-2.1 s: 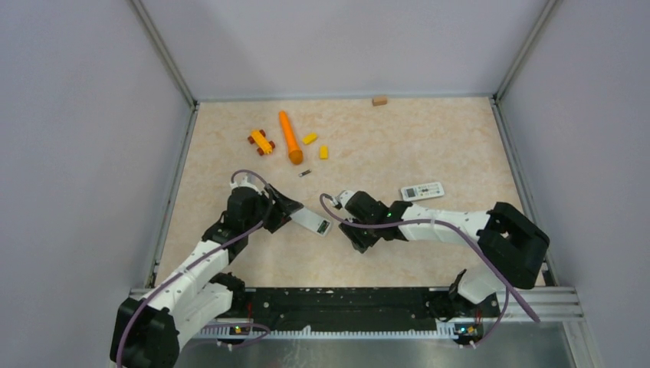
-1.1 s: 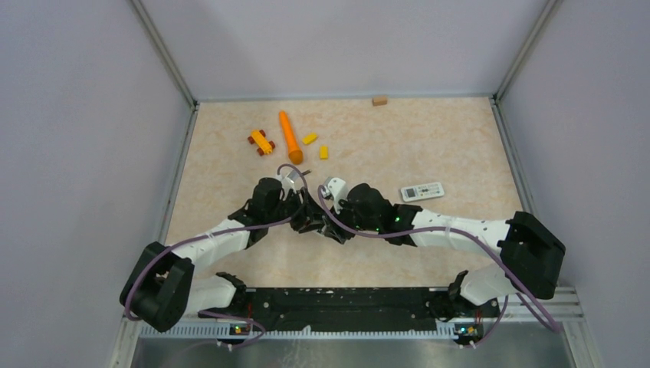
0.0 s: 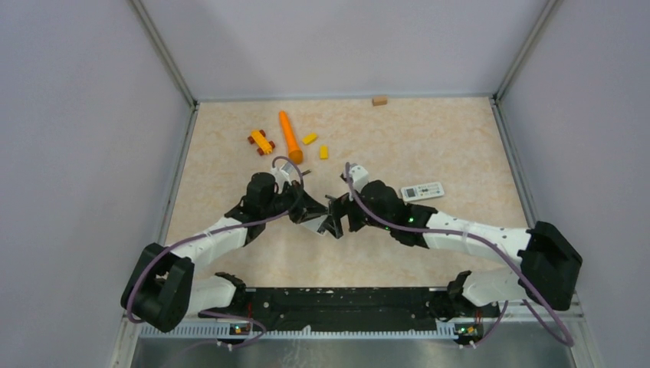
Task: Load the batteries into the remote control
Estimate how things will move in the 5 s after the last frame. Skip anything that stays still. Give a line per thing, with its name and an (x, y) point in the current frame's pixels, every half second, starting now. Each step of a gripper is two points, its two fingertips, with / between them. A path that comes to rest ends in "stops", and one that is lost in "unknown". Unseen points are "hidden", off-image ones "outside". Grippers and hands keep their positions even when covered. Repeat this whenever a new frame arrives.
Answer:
small white battery cover: hidden (326, 204) (325, 195) (325, 193) (328, 199) (331, 212) (332, 225) (336, 230) (338, 229) (334, 227) (330, 224)
robot's left gripper: (329, 210)/(329, 210) (326, 195)/(326, 195) (326, 188)/(326, 188) (327, 186)/(327, 186) (317, 196)/(325, 183) (283, 210)/(301, 195) (279, 213)/(294, 198) (290, 210)/(300, 200) (288, 219)/(299, 208) (281, 220)/(295, 208) (278, 217)/(294, 207)
robot's right gripper: (324, 223)/(345, 210) (335, 204)/(347, 212) (330, 197)/(333, 202) (329, 194)/(330, 195) (332, 198)/(332, 198) (333, 220)/(334, 220) (332, 220)/(332, 220) (338, 225)/(338, 226) (338, 225)/(338, 225) (330, 216)/(330, 216) (326, 219)/(327, 219)

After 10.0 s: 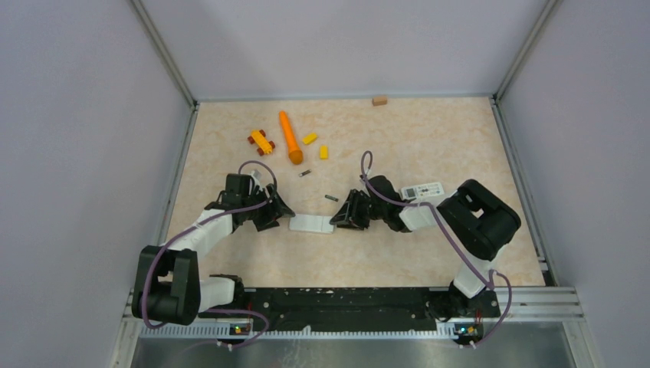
robot's left gripper: (280, 223)/(294, 213) (283, 225)/(295, 217) (286, 225)/(295, 218) (291, 224)/(294, 221) (293, 224)/(296, 222) (293, 225)/(296, 222) (292, 222)/(294, 219) (289, 221)/(299, 213) (290, 221)/(295, 217) (290, 219)/(295, 215) (261, 200)/(284, 186)
robot's right gripper: (331, 221)/(337, 224) (331, 220)/(337, 223) (332, 221)/(337, 222) (329, 221)/(333, 221) (328, 220)/(332, 222) (325, 208)/(328, 210) (329, 212)/(331, 215) (329, 230)/(337, 234) (328, 235)/(330, 236) (325, 237)/(327, 238) (322, 222)/(343, 219)

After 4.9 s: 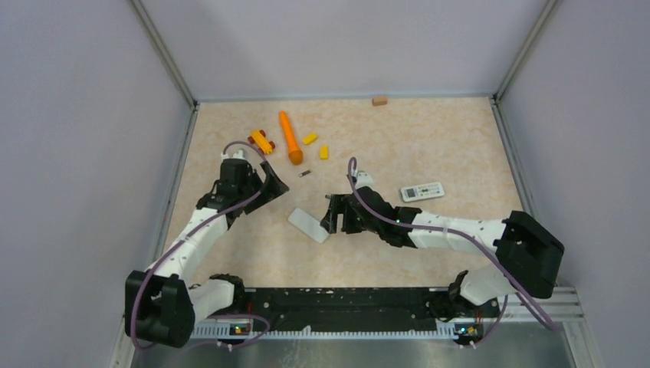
white remote control: (309, 225) (309, 225) (309, 225) hidden (372, 169) stops
small white battery cover: (321, 234) (321, 234) hidden hidden hidden hidden (376, 178) stops
white remote with buttons and grey back: (421, 191) (421, 191) (421, 191) (421, 191) (421, 191) (421, 191) (421, 191) (419, 206) stops
robot's left gripper: (264, 201)/(287, 188) (230, 196)/(254, 178) (225, 200)/(251, 183) (230, 199)/(256, 183) (244, 192)/(268, 177) (245, 189)/(269, 175) (245, 186)/(270, 173) (247, 186)/(271, 173) stops
robot's right gripper: (322, 222)/(344, 220) (308, 237)/(325, 219) (309, 230)/(320, 219) (353, 171)/(368, 168) (366, 168)/(381, 165) (365, 172)/(386, 168) (418, 169)/(429, 171) (424, 197)/(433, 200) (412, 194)/(438, 199) (403, 212)/(427, 204) (411, 211)/(422, 207)

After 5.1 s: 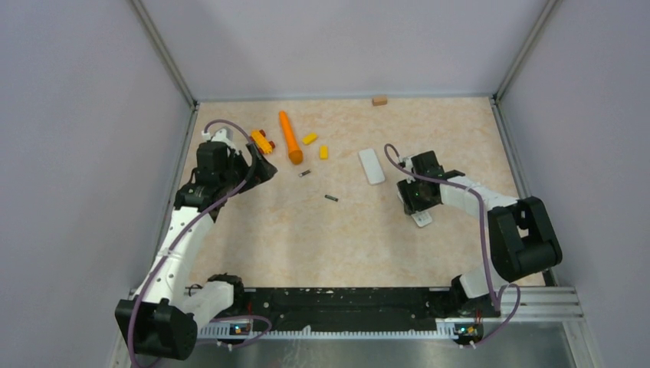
white remote with buttons and grey back: (415, 205) (361, 186) (323, 186) (314, 189) (308, 189) (298, 186) (300, 185) (314, 193) (316, 200) (321, 205) (325, 200)
robot's left gripper: (250, 181)/(275, 169) (278, 174)/(296, 169) (301, 169)/(308, 174) (312, 175)/(315, 174) (303, 177)/(310, 172) (294, 179)/(304, 172) (293, 177)/(308, 168) (305, 179)/(310, 179) (308, 190)/(310, 195) (314, 200)/(315, 202) (316, 195)/(318, 196)
robot's right gripper: (409, 211)/(421, 206) (355, 186)/(362, 184) (316, 188)/(313, 187) (309, 191)/(307, 192) (306, 185)/(313, 180) (297, 206)/(311, 196) (301, 198)/(305, 194) (318, 207)/(319, 203) (323, 214)/(323, 210) (328, 216)/(328, 212) (338, 191)/(349, 183)

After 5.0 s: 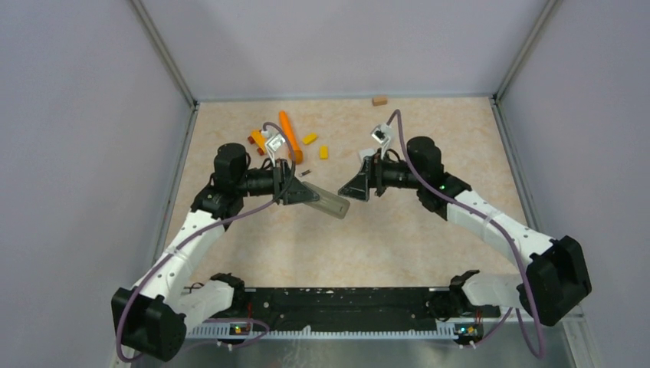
white remote with buttons and grey back: (325, 200) (329, 207) (327, 220) stops
robot's left gripper: (316, 195)/(318, 196) (326, 202)/(330, 200) (324, 216)/(328, 214) stops
robot's right gripper: (339, 191)/(350, 182) (351, 192)/(357, 194) (345, 212)/(350, 215) (340, 214)/(346, 218) (341, 218)/(347, 222) (342, 223)/(347, 228) (344, 217)/(348, 221) (343, 220)/(347, 223) stops

